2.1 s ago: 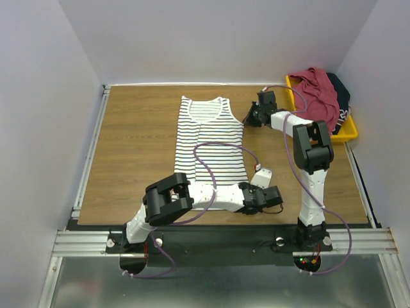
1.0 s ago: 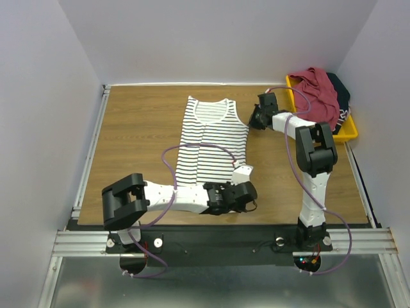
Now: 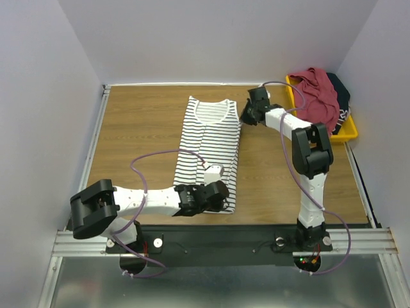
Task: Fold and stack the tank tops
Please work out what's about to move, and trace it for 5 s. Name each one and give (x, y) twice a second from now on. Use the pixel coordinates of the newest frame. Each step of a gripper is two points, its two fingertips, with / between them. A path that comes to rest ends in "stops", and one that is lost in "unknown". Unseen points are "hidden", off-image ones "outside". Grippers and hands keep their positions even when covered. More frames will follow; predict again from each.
robot's left gripper: (223, 204)/(223, 204) (216, 206)/(216, 206) (212, 203)/(217, 203) (216, 201)/(224, 202) (217, 203)/(220, 203) (219, 202)/(220, 202) (219, 198)/(220, 198) (211, 203)/(211, 203) (208, 205)/(208, 205) (206, 205)/(207, 205) (203, 207)/(204, 206)
robot's right gripper: (241, 119)/(241, 119) (226, 115)/(226, 115) (225, 118)/(225, 118) (225, 118)/(225, 118) (225, 118)/(225, 118) (225, 118)/(225, 118) (225, 118)/(225, 118) (222, 115)/(222, 115) (216, 116)/(216, 116) (215, 120)/(215, 120) (212, 119)/(212, 119)

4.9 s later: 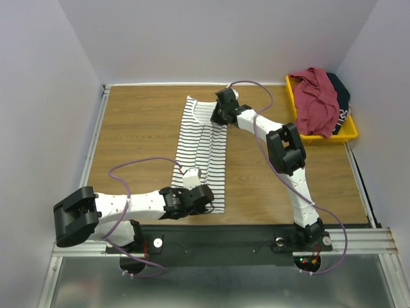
robot's left gripper: (204, 206)/(205, 206) (203, 207)/(203, 207) (201, 208)/(202, 208) (199, 208)/(204, 208) (189, 165)/(199, 161) (174, 157)/(180, 155) (195, 178)/(201, 178) (198, 178)/(203, 178) (197, 179)/(202, 178) (167, 169)/(177, 164) (164, 192)/(173, 186)
robot's right gripper: (212, 119)/(212, 119) (210, 120)/(210, 120) (208, 121)/(208, 121) (204, 118)/(211, 121) (204, 99)/(218, 104) (223, 99)/(236, 103) (219, 98)/(229, 100) (218, 100)/(224, 102) (218, 103)/(223, 105) (218, 95)/(229, 99) (220, 160)/(229, 161)

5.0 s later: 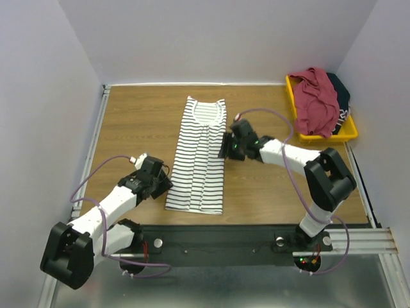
robot's left gripper: (164, 191)/(173, 185) (173, 194)/(180, 190) (177, 191)/(184, 187) (189, 180)/(195, 176) (179, 186)/(187, 182) (174, 199)/(181, 196) (178, 207)/(183, 205) (177, 216)/(187, 212) (175, 221)/(184, 217) (181, 218)/(182, 218) (183, 217)/(183, 216)
robot's right gripper: (220, 155)/(230, 156) (223, 174)/(233, 175) (226, 156)/(235, 159) (225, 139)/(235, 141) (236, 144)/(245, 146) (232, 176)/(243, 177) (231, 200)/(242, 201) (231, 207)/(242, 209) (231, 209)/(240, 211) (231, 210)/(240, 212) (231, 214)/(237, 215)

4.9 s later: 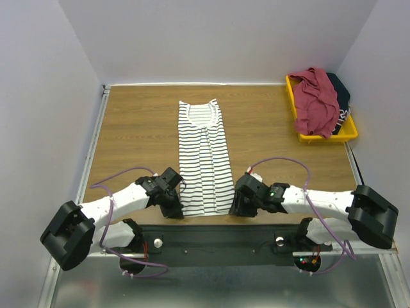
robot's left gripper: (182, 217)/(183, 217) (184, 215)/(185, 215) (179, 215)/(189, 211) (180, 214)/(184, 212) (179, 213)/(183, 211) (179, 214)/(183, 212) (180, 214)/(183, 212) (183, 213)/(185, 212) (185, 213)/(185, 213) (188, 219)/(188, 219) (191, 190)/(191, 190)
robot's right gripper: (230, 213)/(238, 215) (230, 213)/(237, 215) (234, 216)/(244, 218) (237, 212)/(248, 214) (236, 207)/(248, 210) (236, 207)/(246, 210) (234, 207)/(244, 209) (234, 208)/(239, 210) (237, 209)/(237, 209) (233, 213)/(233, 213) (226, 184)/(226, 184)

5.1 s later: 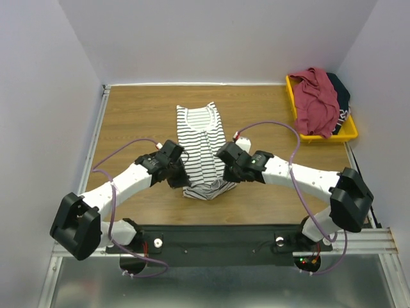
black and white striped tank top: (204, 153) (202, 141) (201, 128) (202, 148) (203, 160) (203, 157) (202, 155) (202, 151) (202, 149) (203, 146) (203, 144)
robot's left gripper: (190, 184)/(190, 184) (188, 165)/(188, 165) (188, 146)/(188, 146) (190, 179)/(190, 179) (196, 224)/(196, 224) (187, 180)/(187, 180) (182, 163)/(182, 163) (181, 155)/(181, 155) (180, 151)/(180, 151) (180, 150)/(180, 150) (179, 148)/(183, 145)
robot's right gripper: (226, 177)/(226, 177) (219, 158)/(219, 158) (218, 141)/(218, 141) (221, 172)/(221, 172) (225, 216)/(225, 216) (220, 179)/(220, 179) (221, 159)/(221, 159) (220, 154)/(220, 154) (222, 150)/(222, 150) (224, 145)/(224, 145) (221, 144)/(228, 145)

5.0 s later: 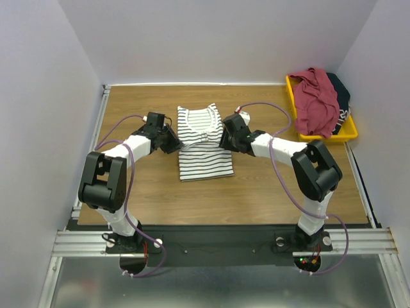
black and white striped tank top: (203, 144) (204, 144) (204, 144) (207, 142) (207, 142) (206, 143) (206, 143) (206, 143) (206, 143) (207, 143) (209, 151)
robot's left gripper: (179, 148)/(184, 144) (177, 142)/(183, 137) (197, 166)/(198, 165) (196, 172)/(197, 172) (191, 163)/(193, 162) (186, 179)/(187, 178) (178, 182)/(186, 177) (185, 181)/(191, 176) (184, 181)/(188, 177) (187, 178)/(187, 178) (187, 187)/(187, 187)
robot's right gripper: (221, 143)/(228, 145) (219, 142)/(229, 144) (219, 147)/(223, 147) (222, 142)/(231, 144) (228, 161)/(237, 162) (236, 176)/(243, 177) (235, 174)/(244, 176) (233, 171)/(243, 175) (232, 168)/(239, 172) (235, 171)/(236, 171) (239, 179)/(239, 179)

